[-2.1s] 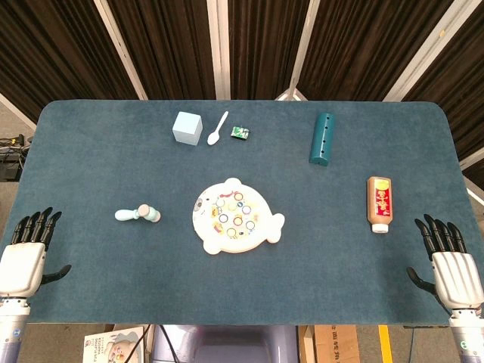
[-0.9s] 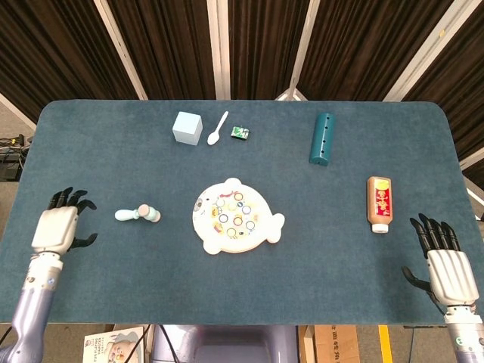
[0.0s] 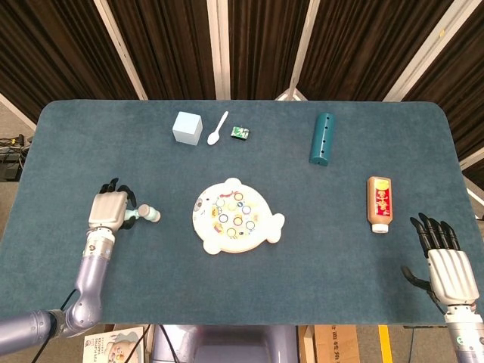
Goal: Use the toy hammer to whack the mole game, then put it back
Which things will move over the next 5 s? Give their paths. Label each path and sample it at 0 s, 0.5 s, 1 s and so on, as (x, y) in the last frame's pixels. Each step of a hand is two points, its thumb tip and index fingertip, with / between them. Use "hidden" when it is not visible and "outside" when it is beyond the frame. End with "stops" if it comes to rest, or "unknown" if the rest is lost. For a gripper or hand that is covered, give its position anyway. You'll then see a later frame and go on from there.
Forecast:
light blue toy hammer: (139, 214) (139, 214) (139, 214) (139, 214) (140, 214) (143, 213) (147, 210) (155, 198) (176, 186) (199, 184) (207, 188)
left robot hand: (135, 218)/(135, 206) (141, 218)/(141, 205) (143, 219)/(143, 205) (144, 219)/(144, 206) (145, 219)/(144, 206) (147, 219)/(146, 207) (151, 217)/(150, 205) (157, 206)/(156, 193) (178, 195)/(178, 181) (200, 194)/(201, 179) (208, 198)/(210, 183)

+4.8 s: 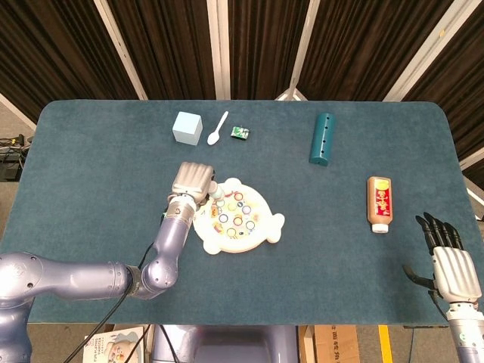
light blue toy hammer: (206, 188) (208, 190) (209, 192) (219, 190) (225, 195) (224, 196) (223, 198) (216, 195) (177, 200) (146, 209) (139, 215)
left robot hand: (207, 197)/(209, 182) (209, 200)/(212, 185) (209, 202)/(213, 187) (219, 200)/(223, 185) (224, 204)/(228, 190) (223, 205)/(228, 191) (223, 207)/(227, 193) (216, 205)/(221, 190) (178, 209)/(181, 193) (147, 218)/(149, 203) (141, 224)/(142, 209)

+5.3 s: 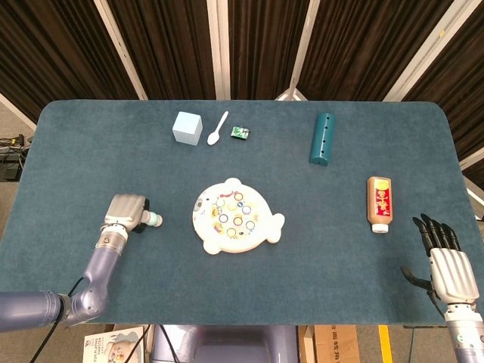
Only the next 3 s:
left robot hand: (144, 225)/(145, 210) (143, 224)/(144, 209) (141, 222)/(143, 207) (141, 222)/(142, 208) (140, 223)/(141, 208) (138, 226)/(141, 203) (136, 230)/(141, 197)

